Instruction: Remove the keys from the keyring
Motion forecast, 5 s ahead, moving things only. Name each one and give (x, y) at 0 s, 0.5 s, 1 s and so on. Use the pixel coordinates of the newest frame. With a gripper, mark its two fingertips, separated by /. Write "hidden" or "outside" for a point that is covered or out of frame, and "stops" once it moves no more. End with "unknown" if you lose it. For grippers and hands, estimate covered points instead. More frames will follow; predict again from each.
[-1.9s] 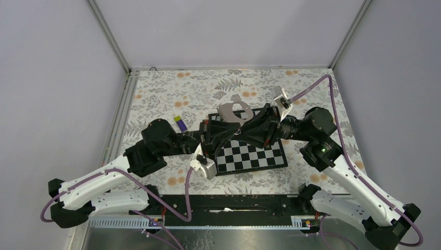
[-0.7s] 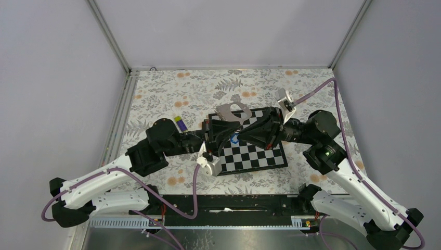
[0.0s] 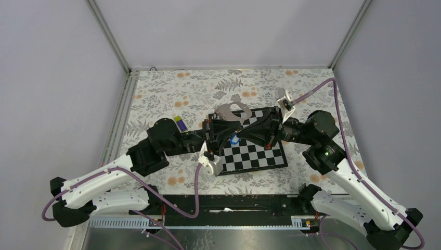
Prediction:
grey metal plate keyring: (233, 113) (234, 117) (236, 122) (236, 127) (231, 138) (230, 141) (237, 145) (244, 144) (245, 146) (245, 152) (245, 154)
key with blue tag: (234, 140) (237, 140) (240, 141) (243, 142) (243, 142) (244, 141) (248, 142) (255, 141) stops
robot's left gripper: (241, 125)/(242, 126) (241, 126)/(241, 127) (240, 126)/(240, 127) (242, 131)/(243, 133) (242, 132)/(243, 136) (240, 132)/(242, 139) (233, 130)/(237, 143) (233, 125)/(240, 154) (239, 122)/(247, 150) (242, 122)/(250, 151) (251, 128)/(255, 154)
robot's right gripper: (237, 133)/(237, 133) (241, 132)/(241, 132) (241, 130)/(241, 130) (242, 136)/(242, 136) (242, 135)/(242, 135) (242, 134)/(242, 134) (246, 136)/(246, 136) (251, 134)/(251, 134) (256, 134)/(256, 134) (254, 135)/(254, 135) (253, 138)/(253, 138)

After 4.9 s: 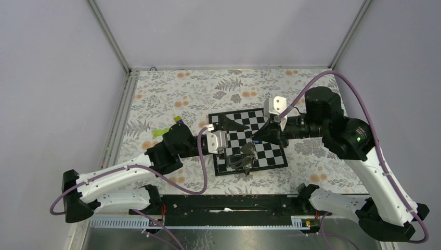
grey metal plate keyring: (245, 155) (244, 152) (243, 150) (243, 147) (242, 145) (241, 142) (240, 140) stops
key with blue tag: (256, 142) (255, 140) (253, 139) (252, 137) (250, 136) (248, 134) (247, 133) stops
robot's left gripper: (250, 128)/(254, 154) (253, 132)/(256, 146) (253, 130)/(256, 147) (244, 117)/(253, 145) (230, 111)/(240, 130) (237, 117)/(245, 132) (240, 117)/(246, 129) (239, 117)/(244, 126) (241, 120)/(243, 124) (245, 125)/(245, 125) (250, 126)/(250, 126)
robot's right gripper: (253, 137)/(253, 137) (252, 139)/(252, 139) (253, 138)/(253, 138) (253, 132)/(253, 132) (249, 121)/(249, 121) (249, 117)/(249, 117) (246, 116)/(246, 116) (245, 119)/(245, 119) (244, 121)/(244, 121) (246, 123)/(246, 123) (252, 125)/(252, 125)

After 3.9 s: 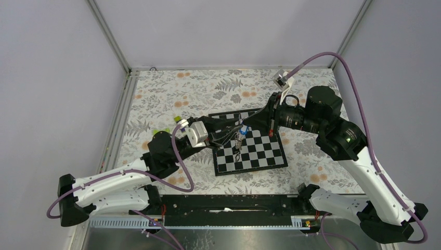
grey metal plate keyring: (239, 135) (240, 136) (241, 137) (242, 137) (242, 138) (243, 138) (244, 139) (245, 139) stops
key with blue tag: (244, 131) (245, 131) (246, 131) (247, 131) (248, 132) (249, 132) (250, 132) (252, 132) stops
robot's left gripper: (240, 119)/(243, 124) (244, 125)/(245, 125) (249, 125)/(249, 125) (251, 126)/(251, 126) (247, 117)/(252, 132) (241, 117)/(246, 131) (244, 121)/(247, 130) (246, 123)/(248, 131) (248, 126)/(249, 128) (250, 127)/(250, 127) (253, 125)/(253, 125)
robot's right gripper: (244, 121)/(244, 121) (245, 122)/(245, 122) (251, 125)/(251, 125) (253, 126)/(253, 126) (253, 128)/(253, 128) (252, 126)/(252, 126) (250, 123)/(250, 123) (249, 124)/(249, 124) (249, 124)/(249, 124) (253, 126)/(253, 126) (255, 126)/(255, 126)

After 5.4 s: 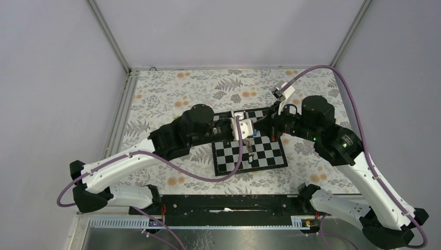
robot's left gripper: (250, 124)/(250, 125) (239, 127)/(239, 128) (236, 128)/(236, 128) (236, 128)/(236, 129) (236, 129)/(236, 129) (224, 118)/(232, 137) (236, 116)/(243, 134) (244, 123)/(248, 135) (248, 125)/(249, 130) (248, 127)/(249, 130) (250, 129)/(250, 129)
robot's right gripper: (254, 125)/(254, 125) (244, 126)/(244, 126) (241, 127)/(241, 127) (238, 127)/(238, 127) (239, 125)/(239, 125) (247, 121)/(247, 121) (252, 122)/(252, 122) (250, 126)/(250, 126) stops

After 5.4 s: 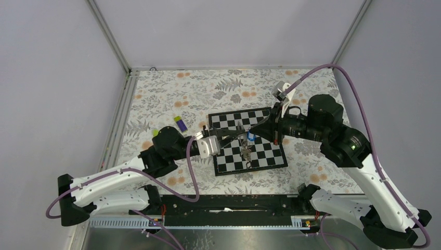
key with blue tag: (251, 137) (252, 136) (252, 135) (253, 134) (254, 134) (254, 133) (255, 132) (256, 131) stops
robot's left gripper: (246, 132)/(246, 132) (246, 133)/(246, 133) (241, 130)/(243, 137) (237, 122)/(242, 139) (247, 126)/(250, 139) (249, 128)/(251, 135) (250, 132)/(251, 132) (248, 132)/(248, 133) (247, 132)/(247, 133) (238, 129)/(241, 139) (241, 122)/(248, 150)
robot's right gripper: (252, 129)/(252, 129) (248, 131)/(248, 131) (248, 131)/(248, 131) (253, 128)/(253, 128) (254, 127)/(254, 127) (253, 129)/(253, 129) (253, 129)/(253, 129) (253, 130)/(253, 130) (251, 130)/(251, 130) (259, 126)/(259, 126) (261, 128)/(261, 128)

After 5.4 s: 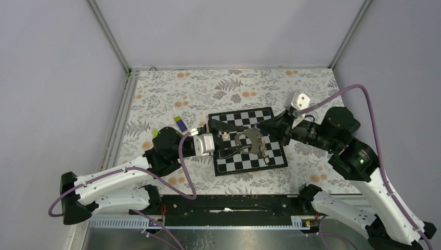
robot's left gripper: (249, 128)/(252, 144) (249, 122)/(252, 131) (249, 119)/(252, 126) (252, 122)/(252, 123) (250, 124)/(250, 124) (247, 125)/(247, 126) (230, 111)/(240, 132) (239, 120)/(244, 134) (251, 127)/(253, 134) (251, 121)/(253, 128) (249, 118)/(252, 126)

